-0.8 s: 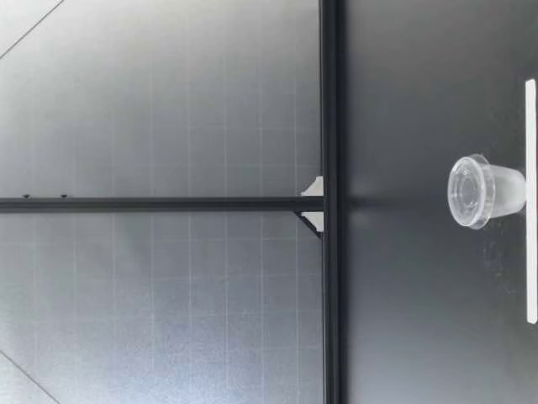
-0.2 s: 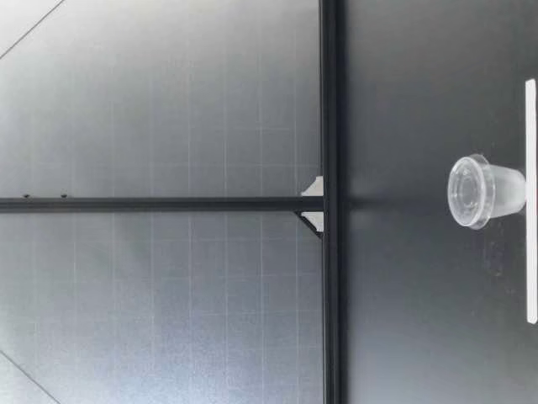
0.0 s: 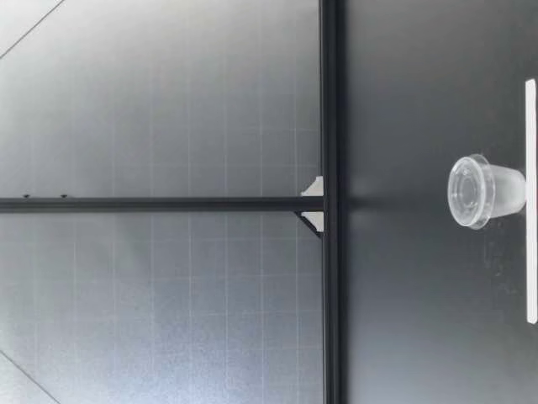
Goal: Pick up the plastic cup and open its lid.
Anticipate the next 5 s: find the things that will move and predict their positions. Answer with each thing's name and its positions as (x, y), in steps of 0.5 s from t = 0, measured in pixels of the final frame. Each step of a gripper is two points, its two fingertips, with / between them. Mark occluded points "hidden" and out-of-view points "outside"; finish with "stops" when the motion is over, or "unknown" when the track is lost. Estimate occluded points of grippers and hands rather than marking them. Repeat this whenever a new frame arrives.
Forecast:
clear plastic cup with lid: (486, 191) (486, 191) (486, 191) (486, 191) (483, 191) (483, 188) (483, 186) (477, 191) (471, 196) (357, 204) (202, 219)
robot's left gripper: outside (321, 379)/(333, 393) (398, 301)/(440, 315) (448, 250)/(502, 257) (466, 226)/(523, 229) (467, 215)/(523, 215) (471, 201)/(527, 198) (487, 199)/(526, 197) (490, 198)/(520, 197) (361, 211)/(375, 210) (197, 221)/(191, 226)
robot's right gripper: outside (135, 52)/(135, 52) (272, 147)/(272, 147) (375, 175)/(375, 175) (421, 173)/(421, 173) (452, 152)/(452, 152) (461, 158)/(461, 158) (458, 162)/(458, 162) (450, 156)/(450, 156) (192, 131)/(192, 131) (137, 129)/(115, 135)

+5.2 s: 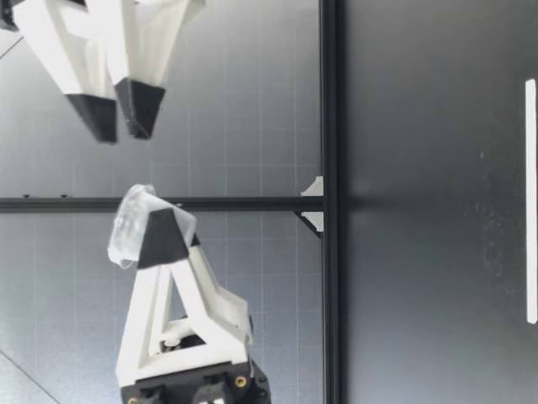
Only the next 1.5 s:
clear plastic cup with lid: (150, 226) (148, 226) (157, 223) (166, 220)
robot's left gripper: (174, 225)/(164, 232) (173, 226)/(162, 232) (176, 225)/(165, 231) (198, 220)/(190, 225)
robot's right gripper: (146, 125)/(84, 139) (178, 162)/(86, 168) (156, 175)/(64, 174) (70, 127)/outside

